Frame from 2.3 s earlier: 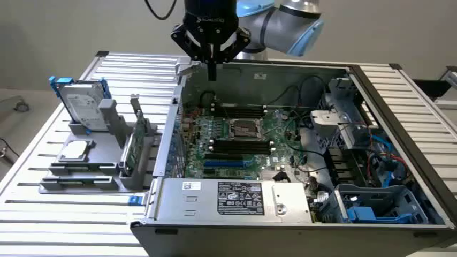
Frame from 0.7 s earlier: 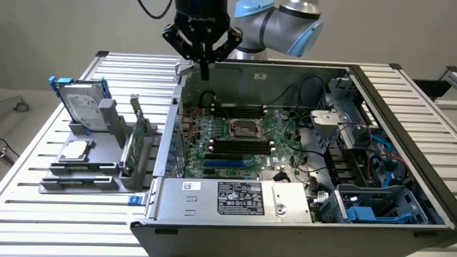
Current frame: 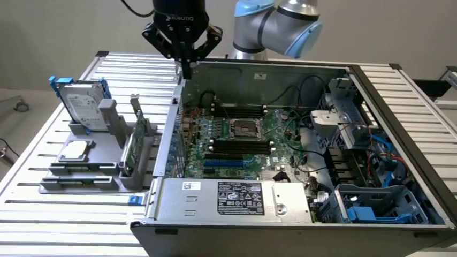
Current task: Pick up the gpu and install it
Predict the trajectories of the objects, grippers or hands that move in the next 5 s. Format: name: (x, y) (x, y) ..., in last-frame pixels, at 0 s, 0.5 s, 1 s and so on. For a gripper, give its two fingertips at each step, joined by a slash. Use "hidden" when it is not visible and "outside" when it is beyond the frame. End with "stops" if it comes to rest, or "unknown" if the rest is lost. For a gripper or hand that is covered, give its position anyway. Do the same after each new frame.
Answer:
gripper: (188, 76)/(188, 76) (176, 76)/(175, 76) (163, 76)/(163, 76) (151, 77)/(151, 77) (140, 78)/(140, 78) (128, 79)/(128, 79) (117, 80)/(117, 80) stops

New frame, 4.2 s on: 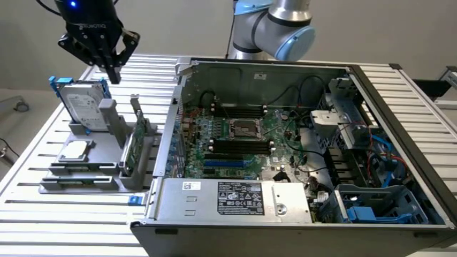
gripper: (116, 81)/(116, 81) (118, 82)/(118, 82) (118, 82)/(118, 82) (118, 82)/(118, 82) (119, 82)/(117, 82) (124, 84)/(112, 84) (126, 88)/(112, 89) (127, 93)/(113, 94) (127, 98)/(113, 99) (127, 104)/(114, 105) (128, 109)/(114, 110)

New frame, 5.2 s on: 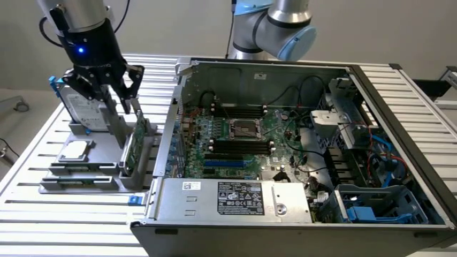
gripper: (128, 111)/(114, 112) (128, 116)/(115, 117) (129, 120)/(116, 121) (130, 124)/(117, 125) (131, 128)/(118, 128) (134, 131)/(121, 131) (135, 134)/(123, 134) (136, 136)/(124, 137) (137, 139)/(125, 139) stops

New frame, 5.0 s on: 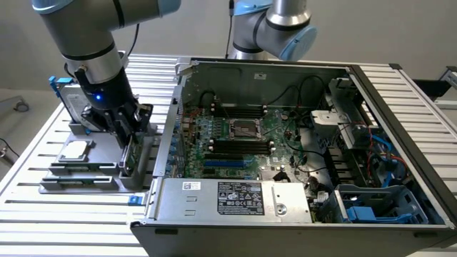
green graphics card: (134, 143) (133, 144) (133, 144) (133, 144) (133, 144) (132, 143) (132, 143) (130, 138) (128, 133) (126, 128) (125, 121)
gripper: (138, 141)/(125, 141) (138, 141)/(126, 141) (137, 141)/(127, 141) (136, 141)/(128, 141) (136, 141)/(128, 141) (136, 141)/(128, 141) (135, 138)/(127, 138) (133, 133)/(126, 133) (132, 128)/(124, 128) (129, 120)/(121, 121) (126, 112)/(118, 113)

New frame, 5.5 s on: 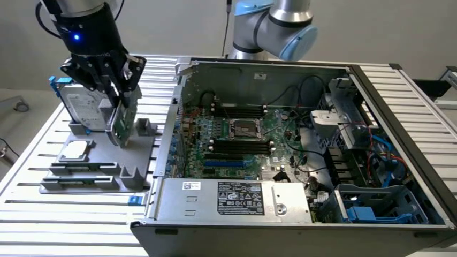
green graphics card: (124, 114) (126, 107) (130, 101) (138, 97) (146, 94) (156, 91) (168, 90) (181, 89) (194, 91) (208, 93) (221, 97)
gripper: (127, 104)/(118, 104) (128, 96)/(119, 96) (134, 89)/(124, 89) (145, 85)/(135, 85) (151, 79)/(141, 79) (161, 77)/(152, 77) (175, 76)/(165, 76) (188, 76)/(178, 76) (201, 76)/(191, 76) (214, 79)/(204, 79) (226, 82)/(217, 82)

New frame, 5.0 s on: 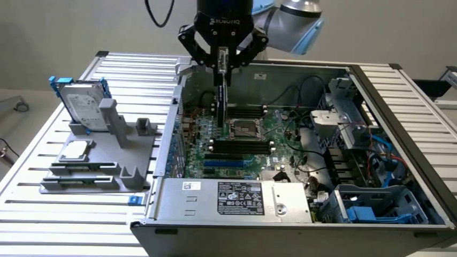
green graphics card: (221, 97) (234, 101) (243, 103) (244, 103) (246, 104) (248, 104) (249, 105) stops
gripper: (226, 82)/(217, 82) (238, 86)/(229, 86) (250, 90)/(241, 90) (252, 90)/(243, 90) (251, 91)/(243, 90) (251, 91)/(243, 90) (251, 91)/(243, 90) (251, 91)/(243, 91) (251, 92)/(242, 92) stops

